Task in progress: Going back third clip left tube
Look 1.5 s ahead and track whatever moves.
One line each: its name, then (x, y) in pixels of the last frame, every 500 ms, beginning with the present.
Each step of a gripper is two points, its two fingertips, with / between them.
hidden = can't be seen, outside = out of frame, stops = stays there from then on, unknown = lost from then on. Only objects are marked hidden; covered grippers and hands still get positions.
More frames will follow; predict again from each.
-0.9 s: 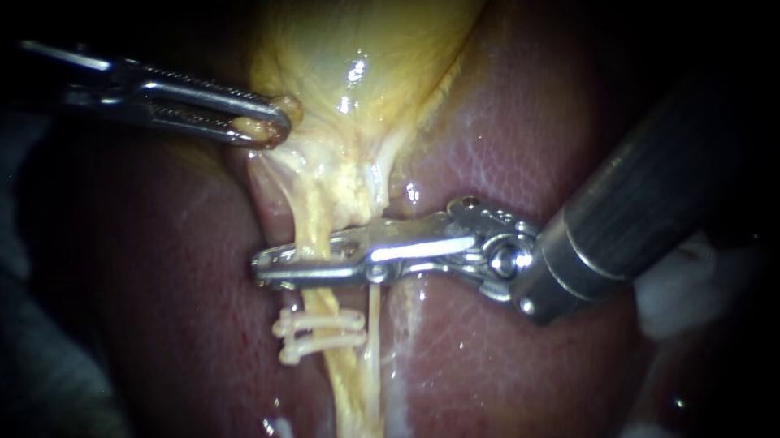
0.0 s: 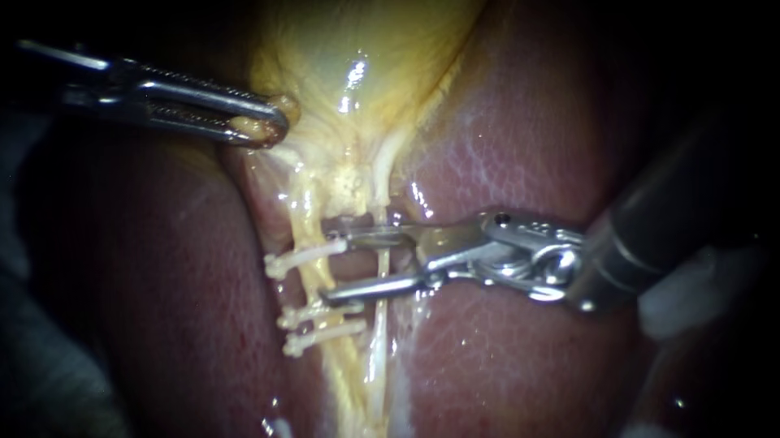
white surgical clip: (305, 257) (301, 257) (309, 259) (319, 265)
yellow gallbladder with ducts: (357, 97) (356, 96) (362, 99) (373, 107)
left gripper: (286, 124)/(294, 108) (285, 123)/(291, 108) (298, 128)/(305, 112) (321, 136)/(329, 120)
right gripper: (330, 234)/(322, 296) (427, 210)/(427, 287) (460, 202)/(460, 282) (462, 203)/(462, 283)

